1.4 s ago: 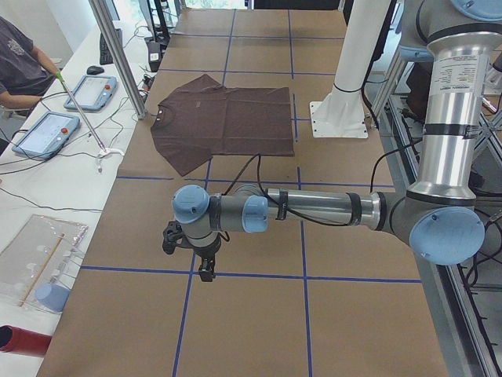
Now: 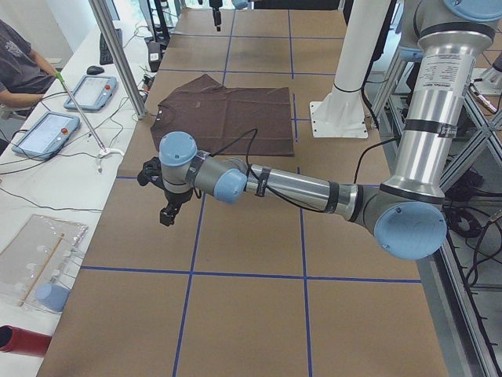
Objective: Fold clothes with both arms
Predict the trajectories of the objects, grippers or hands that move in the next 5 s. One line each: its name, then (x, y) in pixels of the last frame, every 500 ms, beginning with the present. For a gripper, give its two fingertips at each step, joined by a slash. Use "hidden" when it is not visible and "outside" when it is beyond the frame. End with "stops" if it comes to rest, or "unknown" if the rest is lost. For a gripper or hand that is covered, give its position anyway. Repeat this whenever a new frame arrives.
robot's left gripper: (171, 222)/(187, 200) (170, 213)/(187, 193) (170, 212)/(187, 193) (170, 212)/(187, 192) (170, 211)/(187, 191) (169, 210)/(187, 190) (168, 208)/(186, 189) (168, 208)/(186, 189) (168, 210)/(185, 190) (168, 209)/(185, 190) (168, 197)/(182, 177)
robot's right gripper: (220, 33)/(217, 29) (203, 60)/(204, 54) (203, 76)/(204, 68) (205, 79)/(206, 71) (205, 79)/(206, 72) (206, 79)/(206, 75) (206, 77)/(206, 77) (198, 77)/(198, 77) (199, 91)/(199, 91) (202, 98)/(201, 94) (199, 92)/(199, 84)

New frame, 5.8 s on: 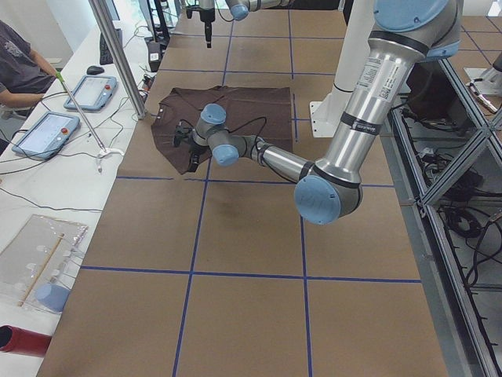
robot's left gripper: (189, 171)/(191, 154) (182, 177)/(183, 160) (179, 177)/(181, 162) (181, 177)/(182, 162) (181, 176)/(183, 163) (181, 173)/(182, 164) (181, 166)/(181, 165) (179, 141)/(179, 140) (184, 125)/(184, 125) stops

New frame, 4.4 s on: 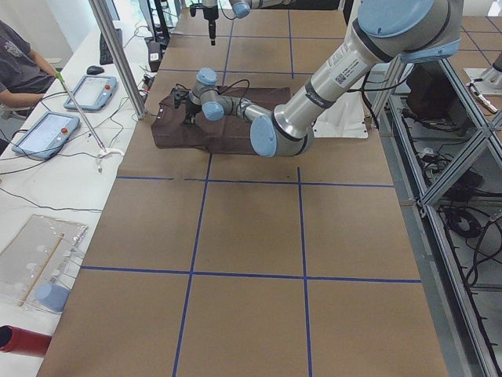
robot's left gripper: (186, 124)/(186, 124) (186, 123)/(186, 123) (188, 124)/(187, 112) (203, 125)/(203, 110) (220, 116)/(221, 101) (225, 108)/(227, 93) (226, 108)/(227, 93) (226, 107)/(227, 93) (226, 107)/(227, 92) (226, 107)/(228, 93) (242, 115)/(240, 100)
robot's right gripper: (214, 47)/(215, 40) (214, 47)/(215, 40) (215, 47)/(216, 40) (233, 57)/(233, 50) (258, 80)/(261, 73) (278, 95)/(280, 88) (283, 93)/(286, 86) (286, 94)/(289, 86) (289, 93)/(290, 90) (289, 91)/(290, 91) (288, 88)/(288, 88)

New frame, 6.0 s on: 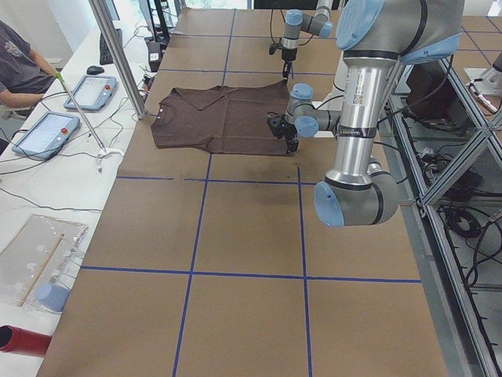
dark brown T-shirt: (224, 120) (224, 120) (224, 120) (224, 120) (224, 120) (225, 119) (228, 118) (242, 116) (252, 114) (243, 116) (233, 119)
robot's left gripper: (287, 154)/(280, 140) (289, 157)/(281, 143) (292, 158)/(285, 145) (293, 160)/(286, 148) (291, 158)/(286, 150) (289, 152)/(289, 151) (291, 141)/(291, 140) (307, 126)/(307, 125) (320, 115)/(319, 114) (287, 110)/(287, 109) (246, 124)/(245, 123)
robot's right gripper: (285, 85)/(285, 85) (285, 85)/(285, 85) (285, 85)/(285, 85) (284, 84)/(284, 84) (284, 84)/(284, 83) (283, 83)/(284, 83) (285, 79)/(285, 79) (297, 67)/(297, 67) (302, 63)/(302, 63) (273, 63)/(273, 63) (237, 67)/(237, 67)

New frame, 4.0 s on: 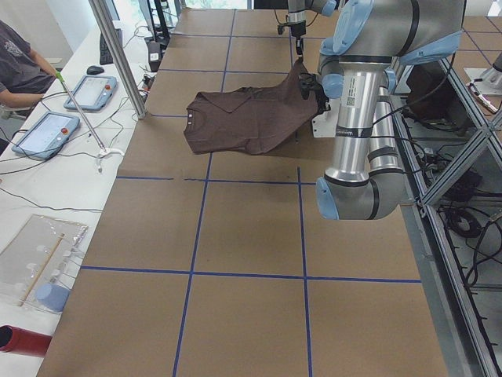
dark brown T-shirt: (253, 114) (243, 116) (233, 119) (227, 120) (224, 121) (222, 121) stops
robot's left gripper: (319, 115)/(319, 114) (286, 110)/(286, 109) (245, 124)/(245, 124) (221, 141)/(221, 141) (210, 145)/(210, 145) (202, 146)/(202, 146) (197, 148)/(197, 147) (198, 144)/(197, 143) (197, 145)/(197, 137) (197, 145)/(196, 130) (198, 140)/(197, 125)
robot's right gripper: (302, 63)/(302, 63) (272, 63)/(272, 63) (236, 68)/(236, 67) (212, 74)/(212, 74) (202, 81)/(202, 81) (200, 82)/(200, 82) (200, 82)/(200, 82) (200, 82)/(200, 82) (201, 83)/(201, 82) (205, 84)/(206, 78) (228, 88)/(230, 82)

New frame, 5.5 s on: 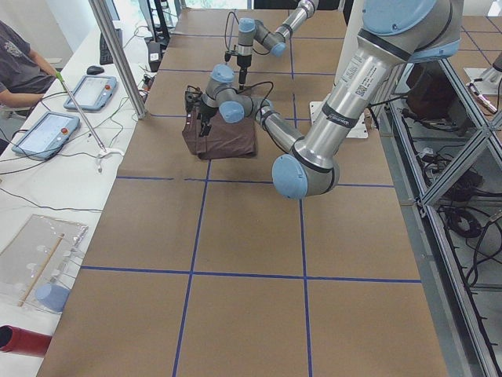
dark brown T-shirt: (220, 124) (220, 124) (221, 123) (221, 123) (243, 109) (258, 104) (263, 104) (268, 104) (268, 103) (265, 105) (260, 108)
robot's left gripper: (200, 136)/(199, 121) (201, 136)/(199, 120) (201, 134)/(199, 118) (201, 132)/(200, 116) (203, 132)/(202, 116) (206, 131)/(205, 115) (230, 128)/(227, 112) (267, 132)/(260, 120) (277, 137)/(270, 127) (272, 134)/(271, 132) (262, 133)/(262, 132)
robot's right gripper: (242, 91)/(244, 85) (246, 93)/(248, 87) (248, 93)/(249, 91) (250, 91)/(250, 90) (277, 81)/(277, 81) (312, 82)/(312, 81) (305, 82)/(304, 78) (286, 74)/(287, 72) (283, 73)/(284, 71) stops

